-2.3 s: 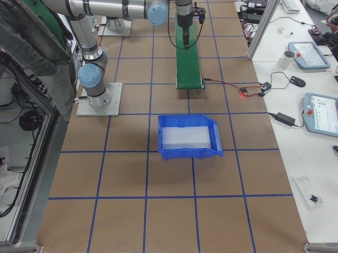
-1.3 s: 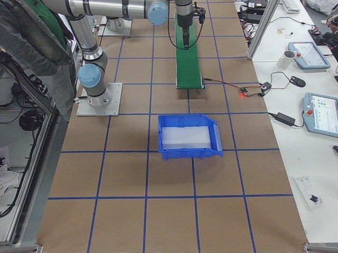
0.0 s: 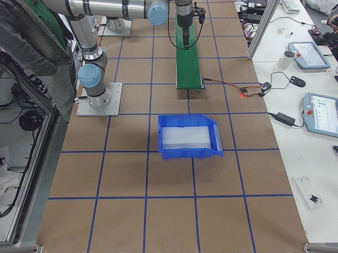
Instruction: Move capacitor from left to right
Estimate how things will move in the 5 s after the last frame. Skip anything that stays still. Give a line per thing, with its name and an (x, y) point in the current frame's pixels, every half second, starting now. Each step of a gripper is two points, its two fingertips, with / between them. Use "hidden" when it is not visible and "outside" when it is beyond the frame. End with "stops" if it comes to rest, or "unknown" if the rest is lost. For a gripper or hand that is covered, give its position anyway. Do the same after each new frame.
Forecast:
robot's left gripper: outside outside outside outside outside outside (185, 7)/(185, 9) (183, 11)/(183, 14) (186, 16)/(185, 18) (186, 17)/(186, 19) (187, 17)/(187, 21)

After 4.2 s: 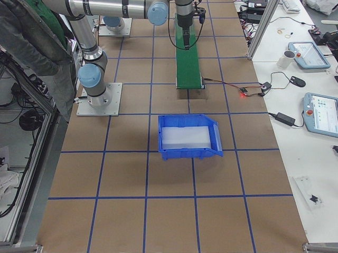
robot's left gripper: (186, 16)/(186, 19) (186, 17)/(186, 19) (188, 15)/(187, 21) outside/(192, 2) outside outside outside stops
robot's right gripper: (187, 40)/(187, 50) (187, 40)/(187, 50) (187, 40)/(187, 50) (187, 40)/(187, 50) (187, 40)/(187, 50) (187, 41)/(187, 51) (188, 43)/(188, 53) (191, 46)/(193, 56) (193, 47)/(194, 59) (193, 49)/(194, 61) (192, 52)/(193, 64)

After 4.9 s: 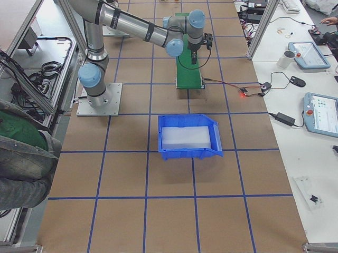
small dark cylindrical capacitor: hidden hidden hidden hidden hidden hidden hidden (193, 75) (196, 76) (200, 77) (204, 77)
robot's right gripper: (192, 51)/(193, 64) (192, 52)/(191, 65) (191, 58)/(191, 71) (191, 61)/(190, 73) (193, 61)/(191, 74) (192, 63)/(191, 75) (192, 64)/(191, 75) (192, 66)/(191, 76) (191, 70)/(190, 76) (192, 71)/(192, 76) (199, 73)/(200, 77)

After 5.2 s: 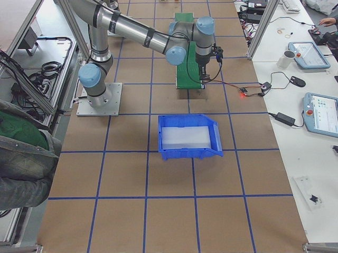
small dark cylindrical capacitor: (205, 77) (199, 102) (196, 118) (194, 128) (192, 137) stops
robot's right gripper: (200, 76)/(201, 80) (196, 99)/(197, 104) (187, 121)/(188, 126) (185, 132)/(187, 137) (185, 134)/(187, 139) (190, 135)/(192, 140) (193, 121)/(198, 135) (190, 97)/(192, 112) (193, 66)/(194, 78) (193, 45)/(193, 56) (187, 34)/(187, 44)

